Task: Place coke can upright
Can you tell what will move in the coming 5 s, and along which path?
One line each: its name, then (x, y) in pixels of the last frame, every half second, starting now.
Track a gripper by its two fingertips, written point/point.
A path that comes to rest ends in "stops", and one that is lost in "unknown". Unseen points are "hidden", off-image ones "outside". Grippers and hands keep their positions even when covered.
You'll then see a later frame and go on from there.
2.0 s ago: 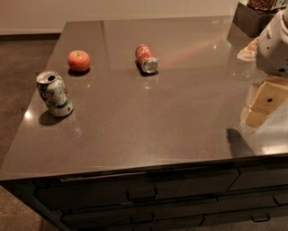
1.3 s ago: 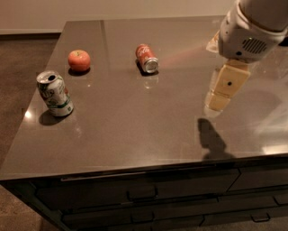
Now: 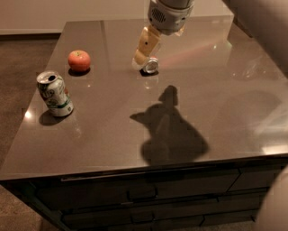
red coke can: (147, 59) (147, 59) (147, 59) (147, 59) (147, 59) (147, 59) (147, 59) (147, 58) (146, 58) (146, 57) (145, 53)
robot gripper: (136, 67)/(178, 34) (124, 59)/(172, 33) (117, 55)/(167, 32) (122, 56)/(168, 37) (123, 56)/(167, 38) (122, 55)/(166, 39) (123, 56)/(169, 44) (126, 57)/(169, 48) (130, 59)/(163, 50) (134, 60)/(156, 52) (135, 55)/(154, 47)

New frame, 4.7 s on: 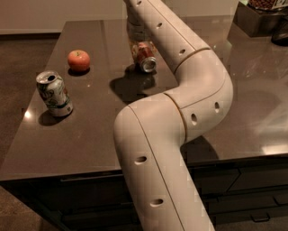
red coke can: (145, 57) (144, 51) (139, 43) (137, 37) (138, 27) (139, 33) (137, 47) (139, 43) (141, 42) (142, 44) (143, 47)
robot gripper: (136, 60)/(154, 52) (134, 52)/(154, 45) (129, 41)/(149, 35) (128, 36)/(145, 29) (127, 24)/(142, 18) (128, 32)/(142, 24) (126, 46)/(140, 39) (129, 43)/(145, 36) (132, 42)/(149, 35) (133, 44)/(150, 37) (134, 46)/(152, 39)

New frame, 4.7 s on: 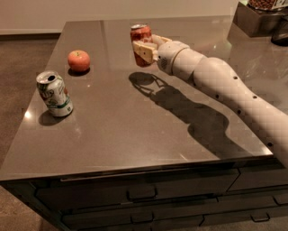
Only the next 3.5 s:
red coke can: (143, 46) (144, 48) (145, 50) (146, 52) (147, 54) (147, 54) (145, 53) (142, 53)
robot gripper: (134, 45)/(151, 38) (135, 47)/(152, 40) (136, 50)/(154, 43) (137, 53)/(155, 46) (138, 54)/(156, 47) (138, 55)/(156, 47) (132, 60)/(166, 46) (126, 65)/(176, 46)

